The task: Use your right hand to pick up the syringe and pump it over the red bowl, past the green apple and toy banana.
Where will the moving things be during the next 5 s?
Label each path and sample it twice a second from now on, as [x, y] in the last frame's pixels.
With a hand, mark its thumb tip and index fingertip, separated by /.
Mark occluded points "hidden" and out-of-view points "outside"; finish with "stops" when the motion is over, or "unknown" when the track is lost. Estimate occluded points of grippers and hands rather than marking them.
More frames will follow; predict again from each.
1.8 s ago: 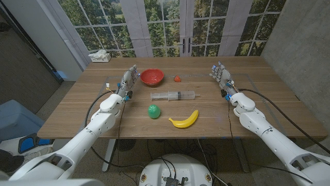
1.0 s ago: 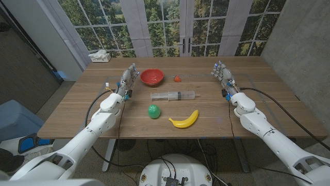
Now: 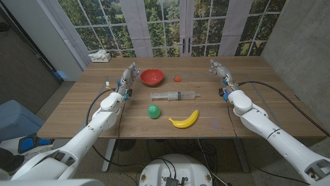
right robot hand: [209, 70]/[211, 60] [208, 71]/[207, 61] [206, 71]/[203, 62] [201, 69]/[199, 62] [193, 66]/[198, 62] [189, 68]/[194, 62] [185, 72]/[190, 62] [181, 74]/[186, 64] [179, 78]/[183, 66] [177, 82]/[181, 68] [177, 85]/[178, 72]

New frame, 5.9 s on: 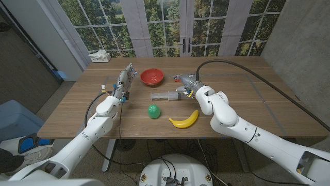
large clear plastic syringe: [175, 96] [175, 96] [175, 96] [175, 96] [175, 96] [175, 96] [175, 96] [175, 95] [177, 93] [178, 90] [178, 84]
right robot hand: [177, 90]/[174, 78] [176, 93]/[173, 80] [175, 96]/[172, 83] [174, 98]/[171, 86] [174, 99]/[171, 88] [174, 100]/[171, 91] [175, 101]/[171, 92] [176, 100]/[172, 92] [179, 98]/[174, 88] [181, 96]/[176, 85] [181, 91]/[176, 79]

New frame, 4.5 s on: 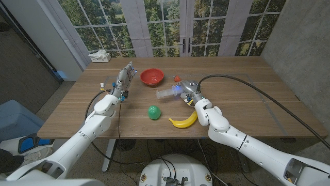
large clear plastic syringe: [178, 90] [178, 84] [177, 79] [171, 76] [164, 75] [159, 74] [154, 73] [148, 73] [144, 73] [141, 73] [137, 73]
left robot hand: [131, 62]/[135, 69] [131, 61]/[135, 69] [130, 60]/[135, 68] [127, 60]/[132, 68] [124, 60]/[128, 68] [119, 60]/[124, 69] [113, 60]/[119, 69] [108, 60]/[114, 68] [104, 59]/[111, 68] [102, 58]/[105, 62] [101, 58]/[97, 53]
right robot hand: [181, 96]/[176, 85] [181, 91]/[176, 79] [180, 86]/[176, 73] [174, 83]/[170, 70] [168, 82]/[165, 69] [163, 81]/[159, 68] [157, 80]/[154, 67] [152, 79]/[149, 66] [148, 79]/[145, 66] [145, 79]/[141, 66] [141, 79]/[138, 67]

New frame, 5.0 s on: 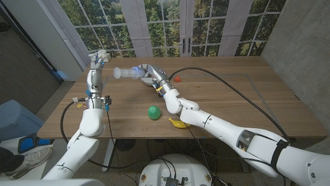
large clear plastic syringe: [137, 73] [134, 73] [131, 73] [129, 72] [128, 72] stops
left robot hand: [101, 58]/[97, 53] [99, 55]/[93, 48] [97, 52]/[89, 44] [101, 49]/[89, 38] [105, 48]/[91, 35] [108, 47]/[93, 34] [109, 47]/[94, 34] [112, 49]/[97, 35] [114, 49]/[100, 36] stops
right robot hand: [141, 79]/[138, 67] [139, 79]/[135, 66] [137, 78]/[133, 66] [134, 77]/[130, 65] [133, 76]/[129, 65] [133, 76]/[129, 64] [133, 75]/[129, 63] [133, 75]/[129, 63] [132, 76]/[129, 64] stops

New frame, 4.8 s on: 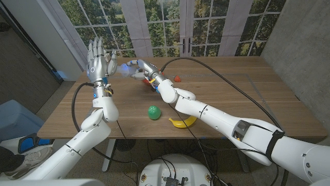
large clear plastic syringe: [127, 70] [127, 70] [128, 70] [129, 70] [130, 70] [131, 70] [132, 71] [133, 70] [134, 70] [139, 66] [146, 62]
left robot hand: [114, 50]/[101, 37] [115, 51]/[102, 38] [117, 50]/[105, 38] [119, 51]/[108, 38] [121, 52]/[111, 40] [123, 52]/[112, 40] [124, 52]/[113, 41] [126, 51]/[114, 39] [124, 48]/[114, 38] [118, 47]/[111, 38] [115, 47]/[108, 40]
right robot hand: [131, 76]/[127, 64] [131, 76]/[126, 64] [130, 76]/[126, 64] [131, 76]/[126, 64] [131, 75]/[127, 64] [132, 76]/[127, 64] [133, 76]/[128, 64] [134, 76]/[129, 64] [135, 75]/[130, 64] [139, 72]/[135, 60] [146, 69]/[141, 56]

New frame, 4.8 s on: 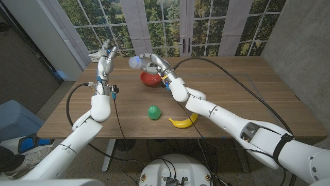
large clear plastic syringe: [143, 63] [152, 61] [161, 61] [169, 63] [177, 67] [183, 70] [185, 74] [186, 77] [187, 80] [188, 83] [189, 83]
right robot hand: [143, 69]/[139, 56] [152, 67]/[147, 54] [160, 67]/[155, 55] [168, 70]/[164, 57] [175, 74]/[171, 61] [181, 78]/[176, 65] [183, 82]/[178, 69] [185, 85]/[179, 73] [185, 87]/[180, 75] [186, 89]/[181, 78] [187, 90]/[182, 78]

